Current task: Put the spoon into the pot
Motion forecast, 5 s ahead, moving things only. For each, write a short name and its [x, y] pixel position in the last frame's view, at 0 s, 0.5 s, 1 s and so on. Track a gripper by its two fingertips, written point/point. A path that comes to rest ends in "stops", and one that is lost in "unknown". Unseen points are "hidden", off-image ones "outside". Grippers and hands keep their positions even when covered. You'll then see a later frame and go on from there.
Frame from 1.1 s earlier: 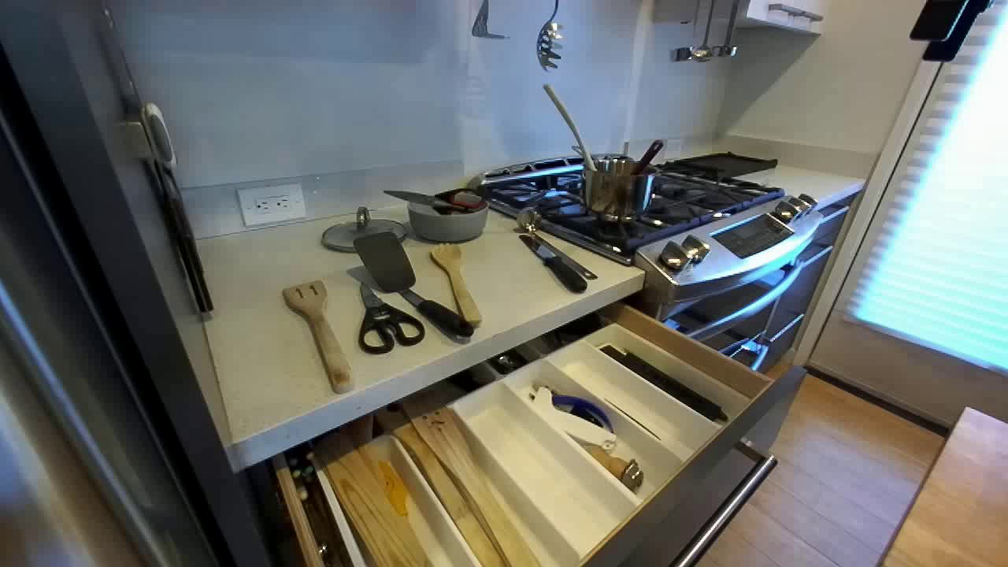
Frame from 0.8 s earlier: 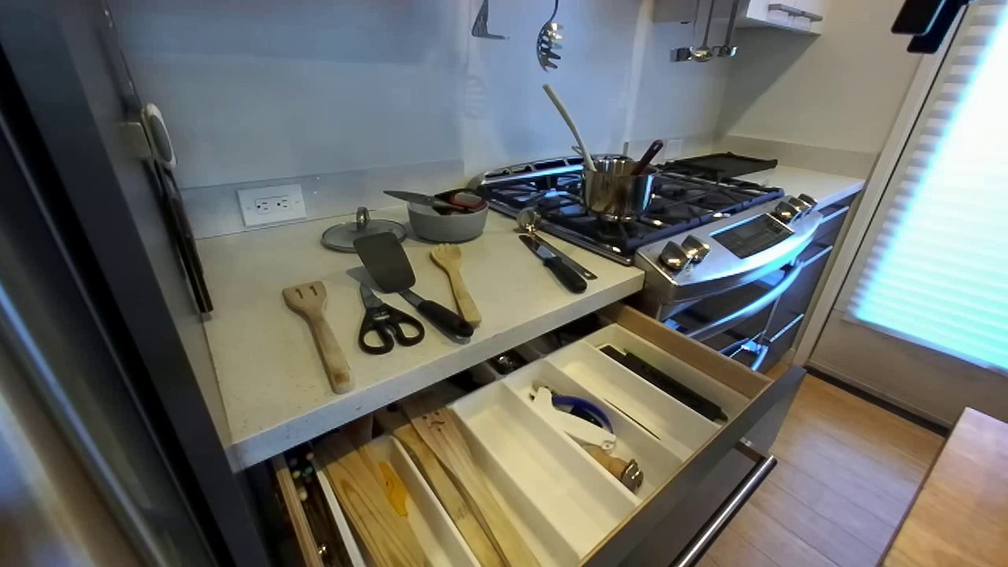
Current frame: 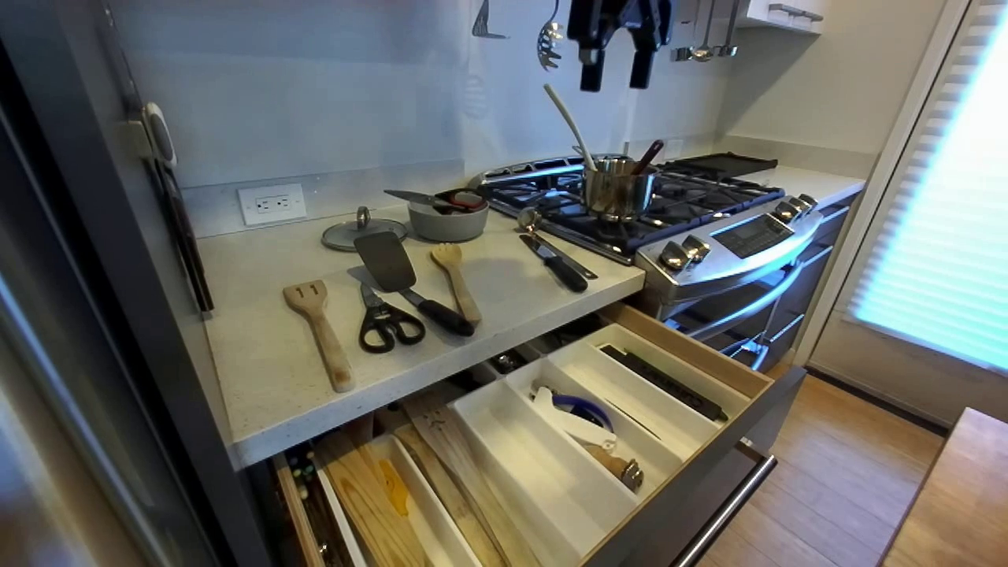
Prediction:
wooden spoon: [455, 280] [455, 280] [455, 280] [455, 280] [455, 280] [458, 280] [452, 272] [418, 209] [432, 152] [489, 97] [567, 100]
gripper: [641, 85]/[598, 89] [570, 186]/[524, 192] [554, 184]/[504, 188] [496, 231]/[442, 229] [474, 258]/[424, 259] [471, 282]/[446, 284] [461, 281]/[448, 282] [425, 217]/[411, 212] [429, 165]/[418, 154] [493, 109]/[485, 94] [574, 108]/[572, 93]

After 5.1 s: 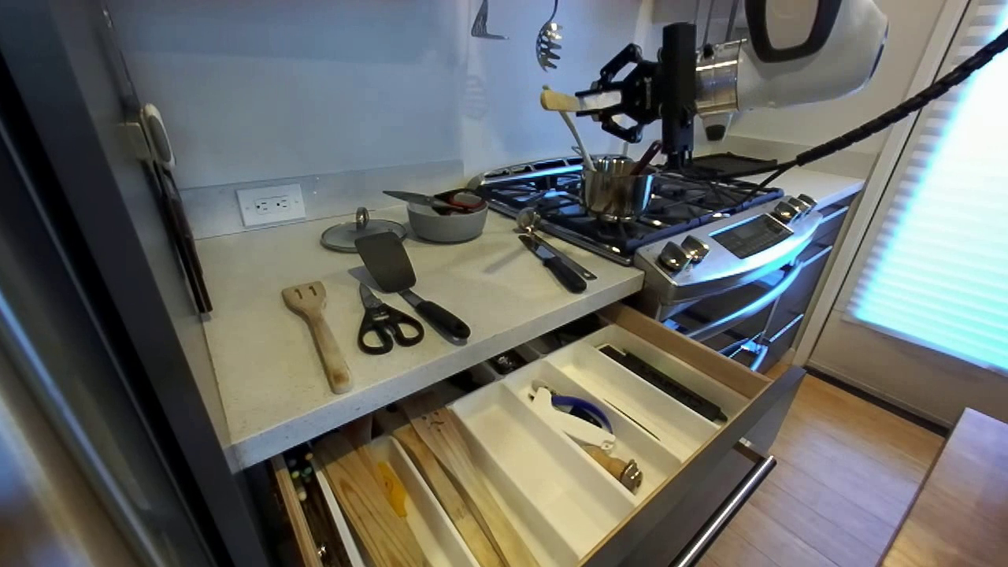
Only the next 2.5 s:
wooden spoon: [578, 101] [569, 56] [598, 60] [598, 90] [598, 132] [594, 162]
gripper: [577, 117]/[576, 101] [571, 70]/[574, 54] [592, 63]/[597, 51] [598, 96]/[602, 87] [582, 119]/[589, 102] [582, 90]/[590, 46]

